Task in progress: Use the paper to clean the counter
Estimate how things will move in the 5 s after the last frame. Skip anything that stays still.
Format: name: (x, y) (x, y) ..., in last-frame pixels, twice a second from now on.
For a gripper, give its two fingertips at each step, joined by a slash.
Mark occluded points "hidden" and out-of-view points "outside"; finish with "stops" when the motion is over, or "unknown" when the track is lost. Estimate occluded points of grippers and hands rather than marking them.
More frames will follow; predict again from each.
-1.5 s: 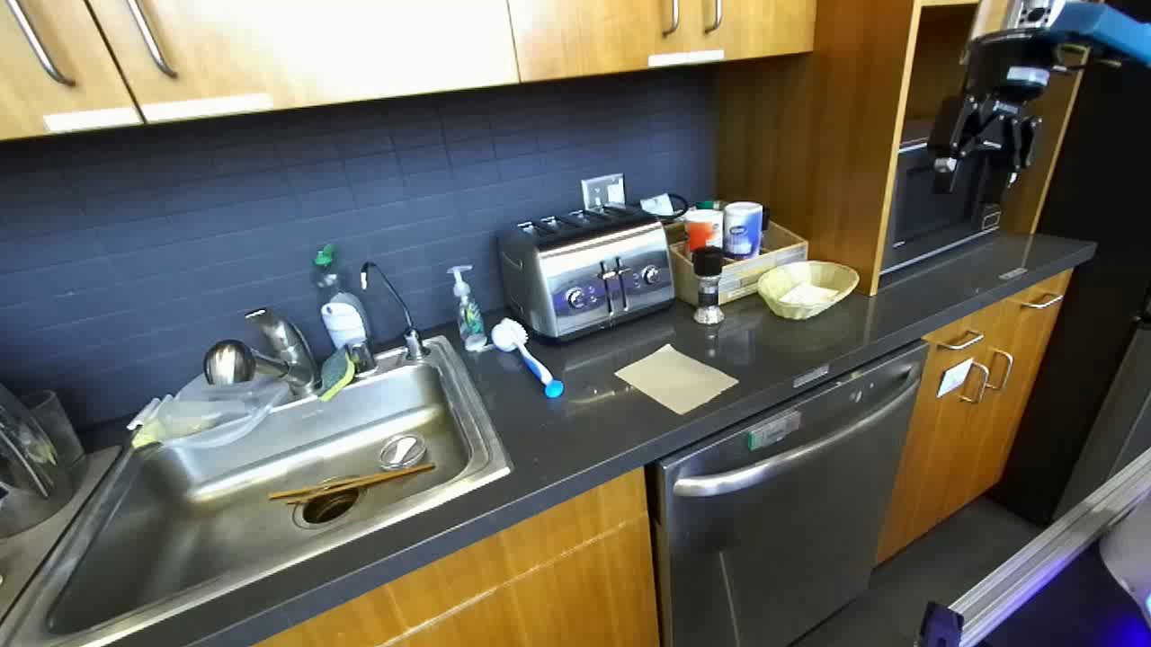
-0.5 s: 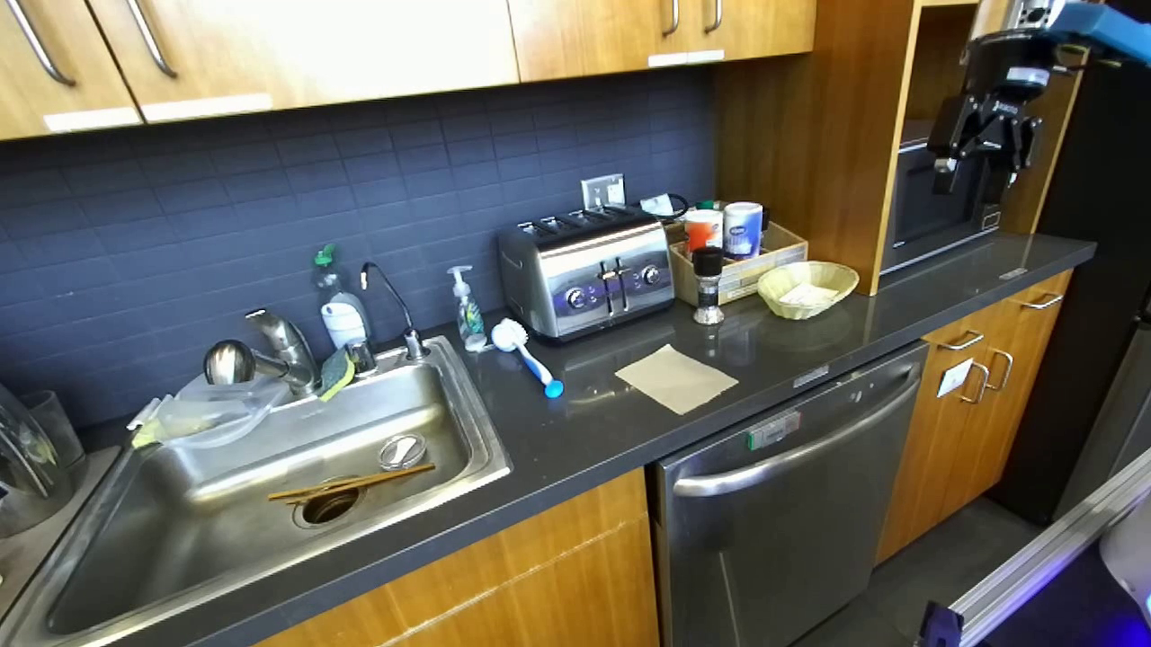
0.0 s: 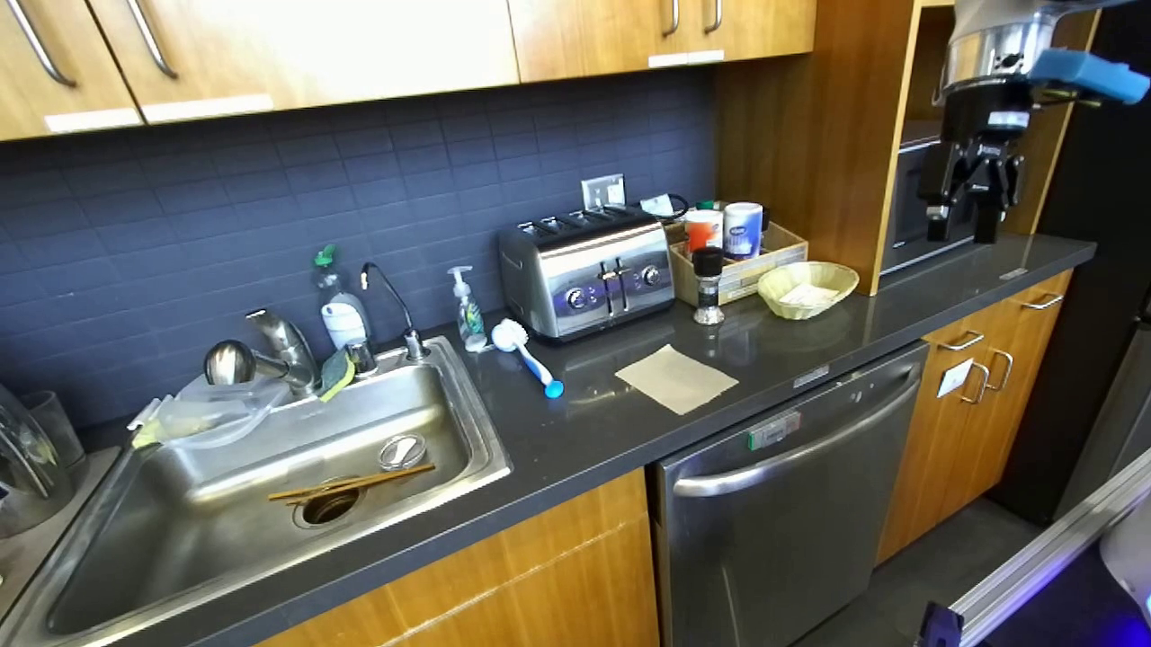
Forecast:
gripper: (983, 243)/(940, 241) (942, 273)/(907, 282) (886, 297)/(852, 316) (839, 330)/(802, 356) (827, 327)/(787, 351) (819, 320)/(779, 342) (789, 289)/(750, 309) (768, 300)/(733, 323) (739, 320)/(707, 345) (715, 329)/(682, 353) (708, 329)/(675, 353)

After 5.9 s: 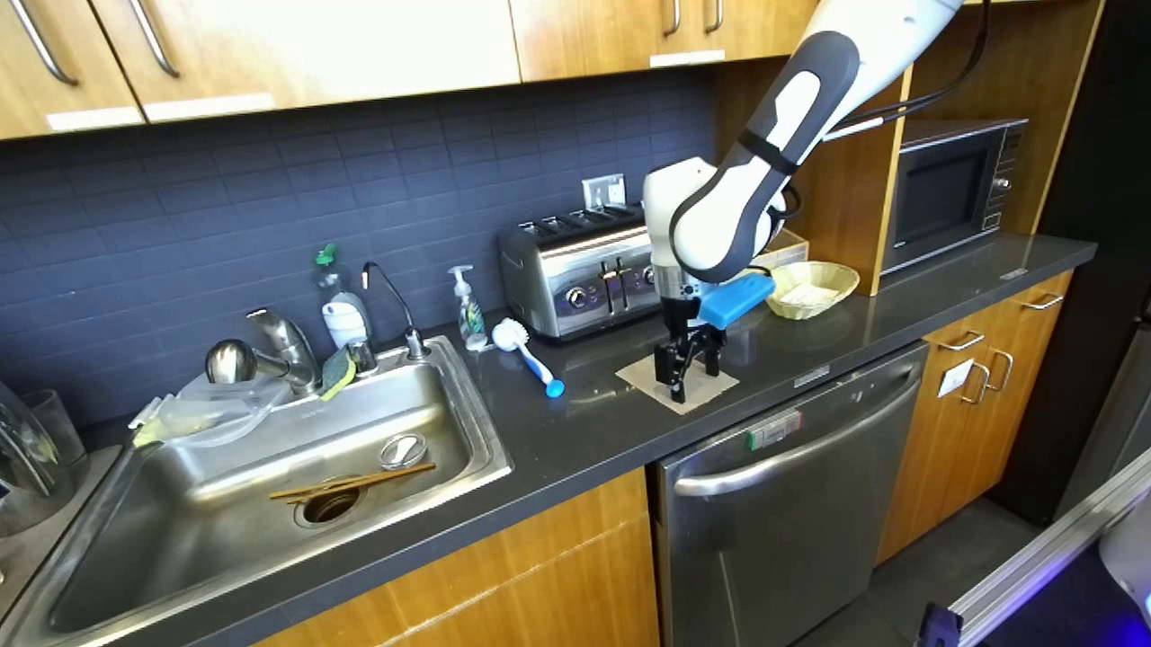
brown paper towel: (676, 377) (673, 373) (670, 366) (668, 362) (665, 371) (664, 390) (662, 408) (662, 425) (644, 421) stops
gripper: (712, 375)/(681, 400) (705, 373)/(673, 396) (695, 371)/(675, 385) (683, 377)/(682, 377) (682, 388)/(681, 389) (689, 414)/(689, 415) (687, 427)/(686, 428) (684, 446)/(683, 448) (670, 436)/(670, 437) stops

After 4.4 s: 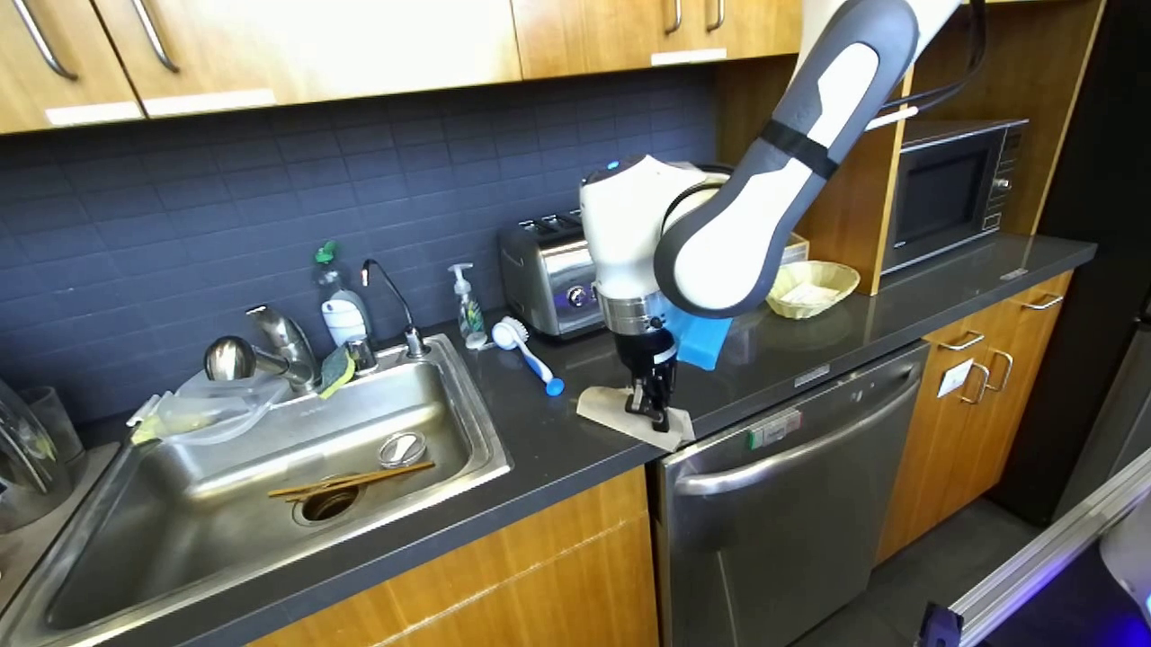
brown paper towel: (637, 417) (642, 417) (635, 413) (623, 424) (624, 448) (602, 429) (599, 423) (599, 425) (591, 426) stops
gripper: (662, 428)/(661, 429) (667, 431)/(667, 432) (664, 425)/(664, 426) (651, 439)/(651, 440) (640, 473)/(640, 475) (625, 442)/(625, 443) (626, 429)/(626, 431) (625, 436)/(625, 437) (615, 440)/(614, 441) stops

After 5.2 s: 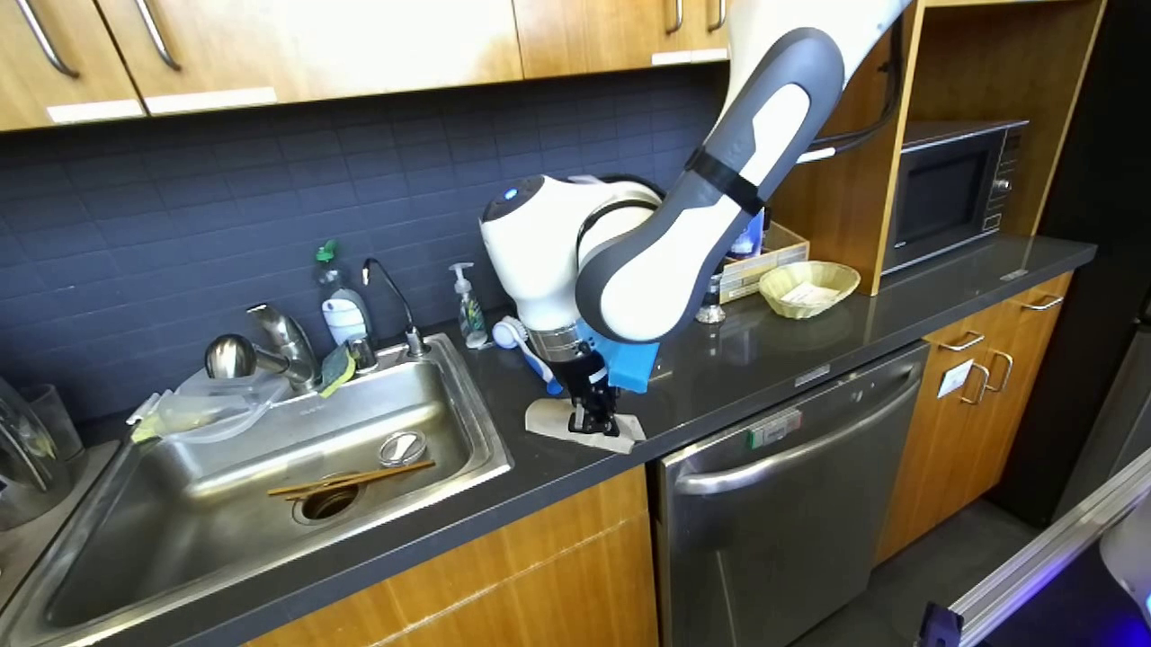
brown paper towel: (584, 424) (586, 424) (584, 417) (574, 439) (555, 452) (540, 453) (540, 436) (553, 419) (579, 409) stops
gripper: (612, 432)/(612, 433) (614, 431)/(614, 432) (615, 422)/(615, 423) (591, 452)/(590, 453) (565, 466)/(565, 467) (551, 468)/(551, 469) (559, 449)/(559, 451) (585, 426)/(584, 427) (616, 412)/(615, 413) (624, 408)/(624, 409) (619, 415)/(618, 416)

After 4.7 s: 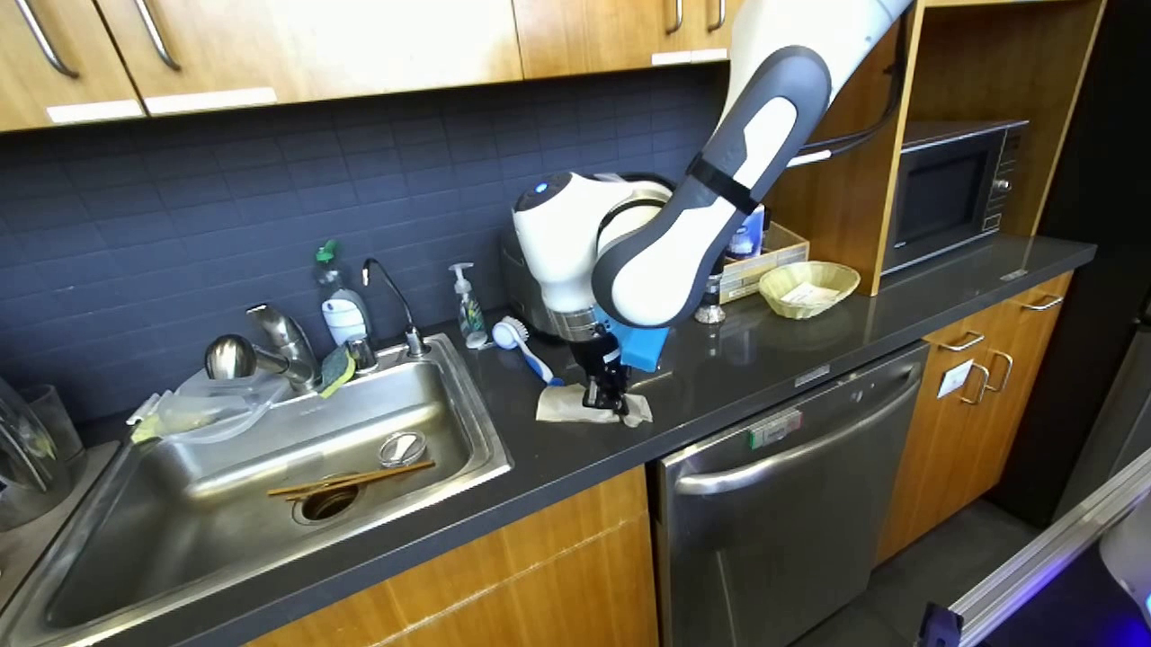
brown paper towel: (592, 404) (579, 409) (562, 421) (537, 445) (529, 440) (530, 429) (555, 418) (578, 409) (608, 402) (627, 397) (612, 415)
gripper: (622, 411)/(622, 412) (612, 422)/(612, 423) (581, 439)/(581, 440) (552, 464)/(552, 465) (532, 474)/(532, 475) (551, 444)/(550, 445) (585, 422)/(585, 423) (612, 411)/(611, 412) (641, 403)/(641, 404) (660, 401)/(660, 402) (643, 426)/(643, 427)

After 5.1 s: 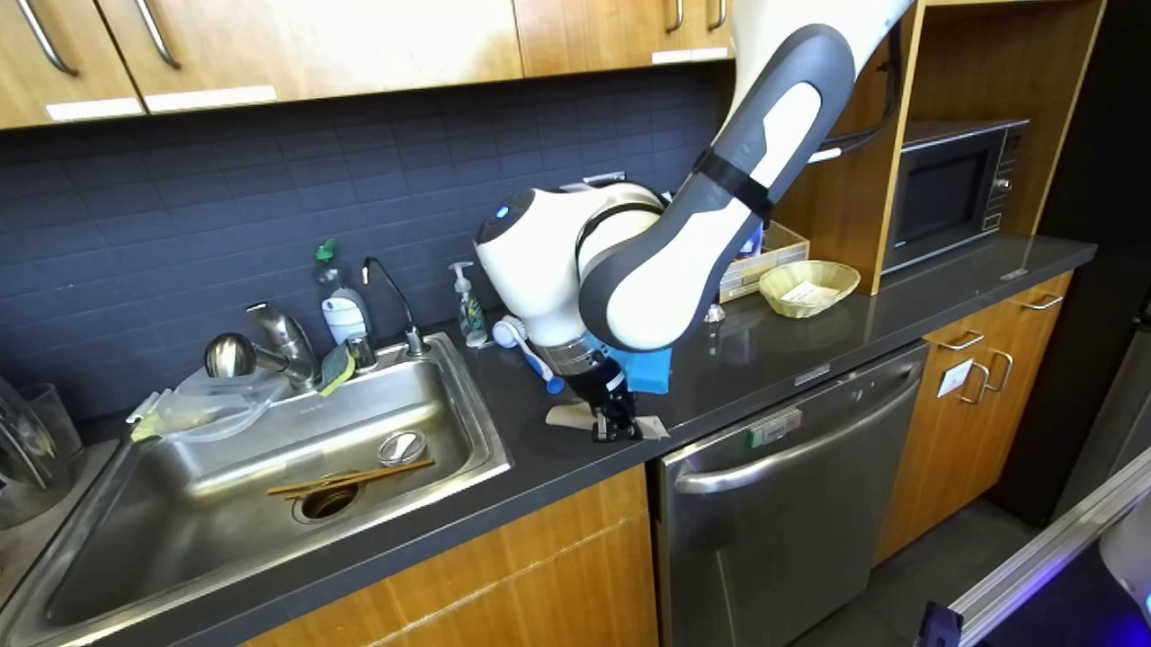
brown paper towel: (606, 422) (584, 438) (590, 416) (599, 393) (607, 372) (617, 370) (627, 368) (635, 368) stops
gripper: (636, 435)/(636, 436) (612, 453)/(612, 454) (605, 440)/(605, 441) (610, 399)/(610, 400) (635, 360)/(635, 361) (647, 349)/(647, 349) (659, 353)/(659, 354) (662, 360)/(662, 362) (666, 377)/(666, 378) (664, 378)/(663, 379) (663, 369)/(659, 385)

